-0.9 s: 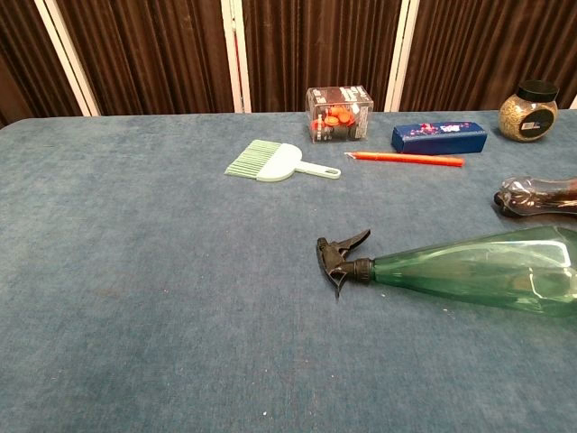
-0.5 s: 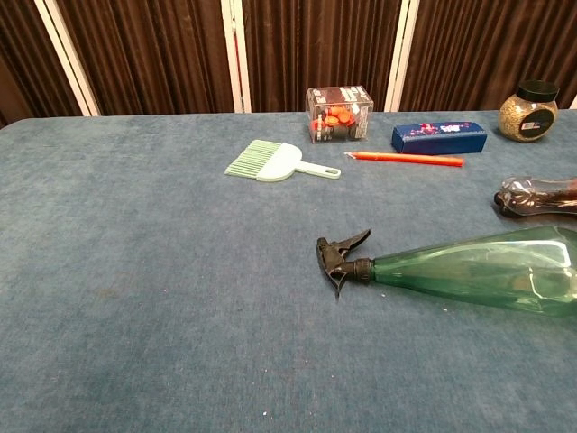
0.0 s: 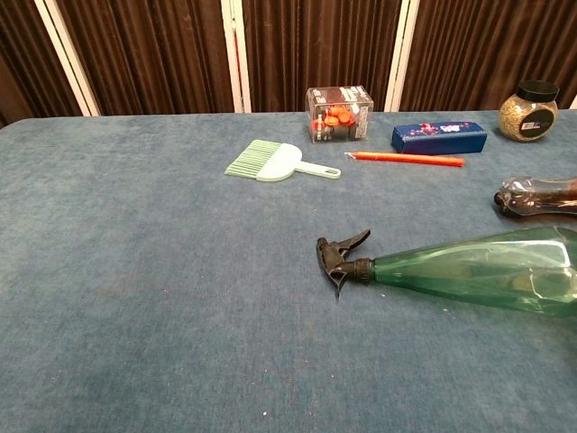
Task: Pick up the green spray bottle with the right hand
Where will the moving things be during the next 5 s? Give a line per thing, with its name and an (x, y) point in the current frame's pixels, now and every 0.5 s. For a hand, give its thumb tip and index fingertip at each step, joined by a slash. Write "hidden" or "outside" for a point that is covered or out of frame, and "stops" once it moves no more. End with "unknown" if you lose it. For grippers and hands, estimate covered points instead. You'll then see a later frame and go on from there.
green spray bottle: (471, 271) (471, 271) (471, 271) (472, 271) (476, 258) (480, 200) (489, 118) (491, 97) (499, 142) (498, 177) (504, 185)
white and black robot hand: outside (505, 376)/(441, 241) (467, 337)/(415, 233) (435, 307)/(401, 238) (421, 281)/(404, 235) (422, 215)/(411, 163) (431, 120)/(438, 53) (477, 26)/(520, 6) (495, 76)/(548, 55) (486, 128)/(544, 96) (494, 141)/(556, 109)

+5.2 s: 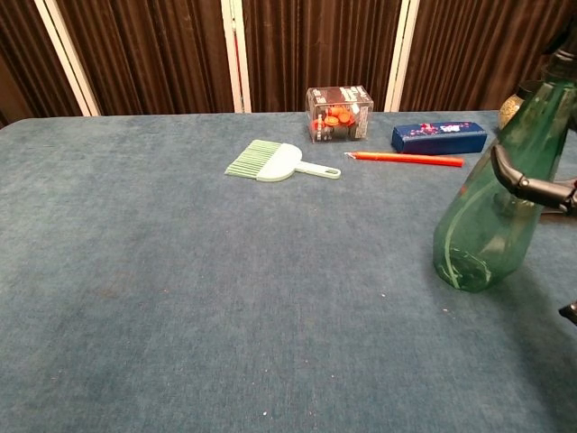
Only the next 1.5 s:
white and black robot hand: (497, 146)/(562, 115) (504, 149)/(575, 124) outside outside

